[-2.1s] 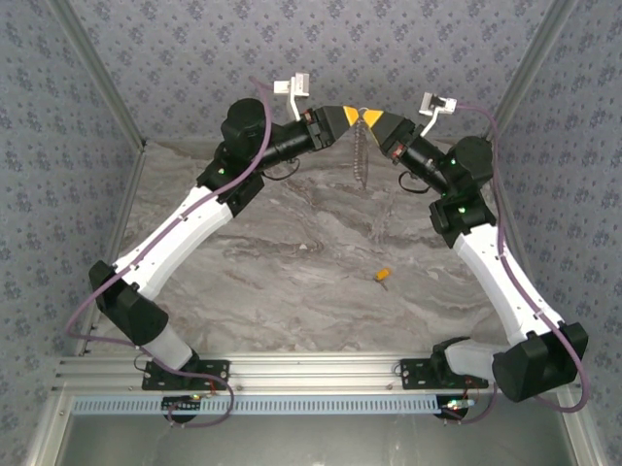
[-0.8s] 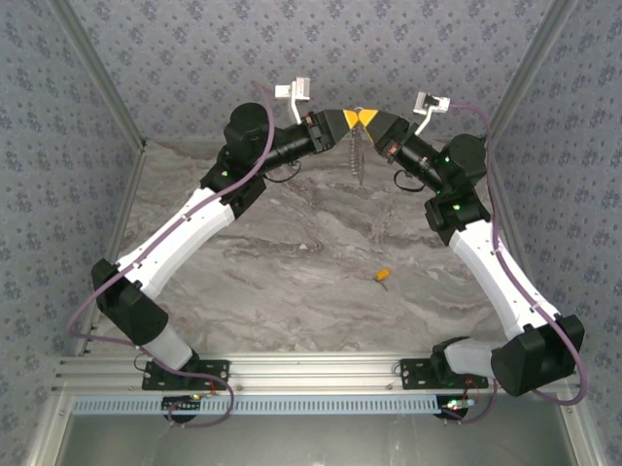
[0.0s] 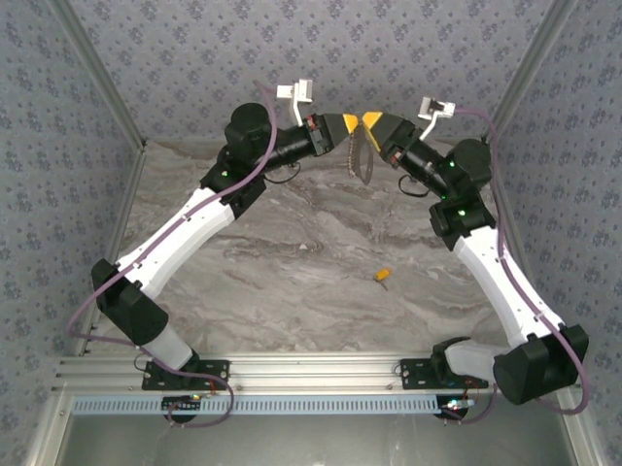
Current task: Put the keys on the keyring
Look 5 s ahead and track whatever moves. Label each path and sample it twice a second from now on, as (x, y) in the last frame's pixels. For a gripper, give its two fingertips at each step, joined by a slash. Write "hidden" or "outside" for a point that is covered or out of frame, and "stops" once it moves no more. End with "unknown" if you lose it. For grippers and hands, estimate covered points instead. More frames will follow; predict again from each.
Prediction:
keyring with metal plate: (360, 152) (353, 163) (345, 171) (341, 172) (334, 173) (331, 176) (331, 180) (331, 181) stops
robot's left gripper: (355, 120)/(355, 120) (349, 131)/(349, 131) (344, 142)/(344, 142) (339, 143)/(339, 143) (333, 146)/(333, 146) (324, 146)/(324, 146) (327, 152)/(327, 152) stops
robot's right gripper: (367, 115)/(367, 121) (404, 121)/(404, 128) (379, 133)/(379, 138) (369, 138)/(369, 142) (376, 155)/(380, 161) (387, 238)/(395, 244) (390, 274)/(398, 280) (376, 268)/(383, 273) (373, 268)/(379, 271) stops

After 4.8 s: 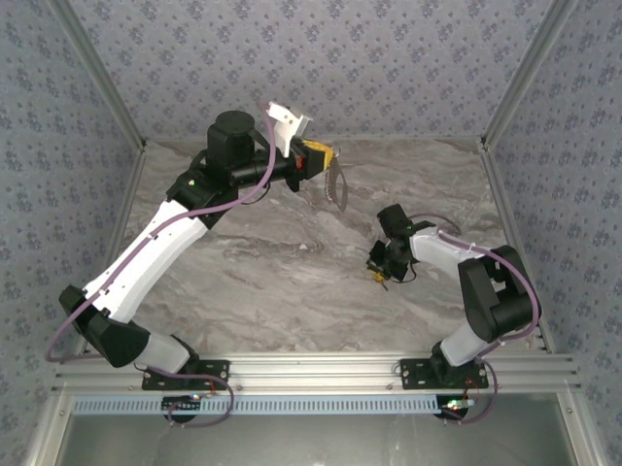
key with yellow tag: (382, 277) (382, 277) (382, 277) (381, 277) (380, 277) (377, 247) (375, 179) (372, 145) (358, 150) (352, 156) (357, 154)
robot's left gripper: (331, 153)/(331, 153) (331, 153)/(331, 153) (331, 152)/(331, 152) (330, 151)/(330, 151) (330, 151)/(330, 151) (330, 150)/(330, 150) (337, 153)/(337, 153) (339, 148)/(339, 148) (344, 151)/(344, 151) stops
robot's right gripper: (373, 271)/(376, 273) (372, 268)/(380, 274) (371, 268)/(380, 275) (371, 272)/(378, 277) (373, 273)/(375, 275) (377, 254)/(378, 255) (382, 164)/(383, 164) (384, 126)/(384, 127) (364, 134)/(364, 134) (354, 142)/(354, 142) (362, 141)/(362, 141)

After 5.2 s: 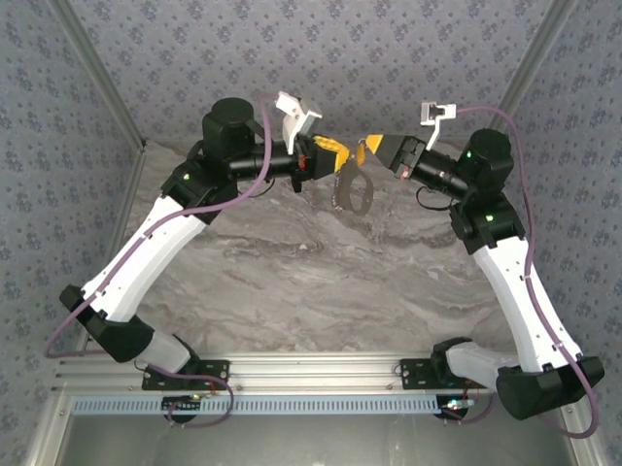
robot's left gripper: (346, 153)/(346, 153) (346, 151)/(346, 151) (345, 145)/(345, 145) (346, 144)/(346, 144) (346, 144)/(346, 144) (346, 143)/(346, 143) (346, 143)/(346, 143) (346, 143)/(346, 143) (346, 143)/(346, 143) (347, 140)/(347, 140) (349, 138)/(349, 138)
robot's right gripper: (368, 140)/(369, 140) (369, 141)/(369, 141) (376, 136)/(376, 135) (364, 138)/(364, 138) (364, 137)/(365, 137) (378, 136)/(378, 136) (366, 134)/(366, 134) (361, 132)/(361, 132) (367, 137)/(367, 137) (366, 139)/(366, 139) (372, 128)/(375, 128)

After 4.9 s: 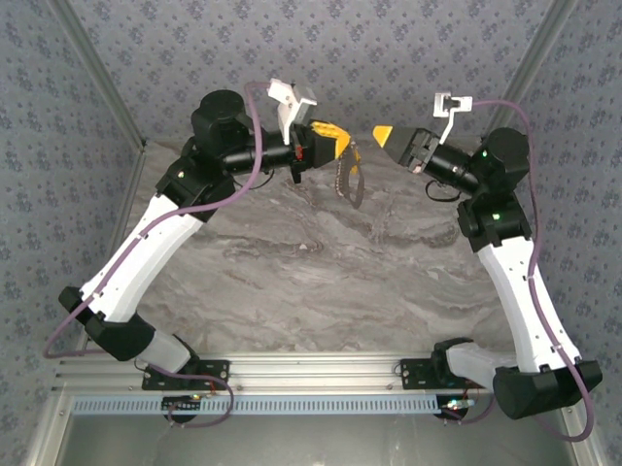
key with yellow tag: (355, 160) (361, 154) (365, 157) (368, 164) (366, 170) (365, 165) (360, 165) (359, 165) (356, 161) stops
robot's left gripper: (347, 138)/(347, 138) (352, 135)/(352, 135) (350, 128)/(350, 128) (333, 129)/(342, 138) (312, 127)/(324, 138) (322, 138)/(331, 148) (333, 131)/(338, 139) (342, 137)/(345, 142) (344, 135)/(347, 140) (347, 140)/(349, 144) (350, 140)/(350, 140)
robot's right gripper: (376, 130)/(379, 131) (359, 132)/(360, 132) (359, 127)/(359, 127) (367, 141)/(367, 141) (364, 147)/(364, 147) (360, 140)/(361, 140) (359, 141)/(359, 141) (354, 140)/(354, 140) (353, 137)/(353, 137) (352, 135)/(352, 135) (356, 133)/(360, 132)

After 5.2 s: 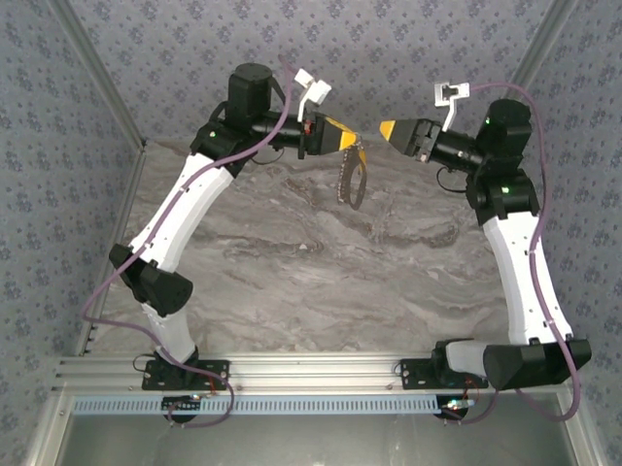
keyring with metal plate: (352, 175) (351, 151) (343, 142) (342, 141) (345, 137) (342, 136) (344, 135) (338, 137) (354, 146) (351, 165) (348, 168)
key with yellow tag: (361, 157) (358, 145) (356, 137) (353, 127) (352, 121) (351, 118) (352, 117) (353, 120) (365, 136) (362, 157) (357, 158)
robot's left gripper: (353, 138)/(353, 138) (354, 124)/(354, 124) (353, 115)/(353, 115) (350, 109)/(350, 109) (347, 95)/(347, 95) (346, 93)/(346, 93) (346, 93)/(346, 93) (344, 93)/(344, 94) (328, 97)/(335, 106) (341, 120)/(343, 126) (346, 130)/(348, 135)
robot's right gripper: (381, 126)/(388, 126) (374, 129)/(379, 129) (348, 136)/(349, 136) (337, 141)/(342, 141) (386, 143)/(392, 144) (378, 87)/(380, 89) (351, 92)/(351, 92) (352, 93)/(352, 93) (367, 113)/(367, 113) (359, 135)/(359, 134) (355, 135)/(355, 134)

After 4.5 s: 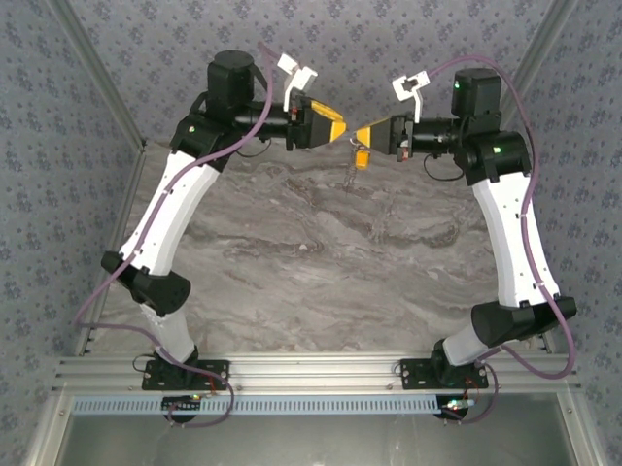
keyring with metal plate: (351, 166) (348, 169) (351, 167) (354, 163) (353, 157) (352, 151) (347, 147) (343, 147) (339, 148) (335, 145) (342, 158)
key with yellow tag: (362, 158) (356, 158) (359, 155) (362, 150) (363, 142) (362, 135) (354, 134) (350, 131) (347, 129) (345, 127) (354, 140)
robot's left gripper: (341, 121)/(344, 127) (347, 130)/(349, 135) (353, 131)/(353, 132) (360, 128)/(360, 128) (354, 112)/(354, 112) (350, 110)/(350, 110) (343, 106)/(343, 106) (342, 102)/(342, 102) (341, 101)/(341, 101) (338, 97)/(338, 97) (317, 92)/(326, 102)
robot's right gripper: (358, 135)/(359, 135) (355, 134)/(355, 134) (356, 132)/(356, 132) (379, 115)/(381, 116) (377, 115)/(378, 116) (353, 125)/(353, 124) (355, 130)/(356, 130) (378, 105)/(379, 105) (349, 103)/(349, 103) (346, 103)/(346, 103) (362, 108)/(362, 107)

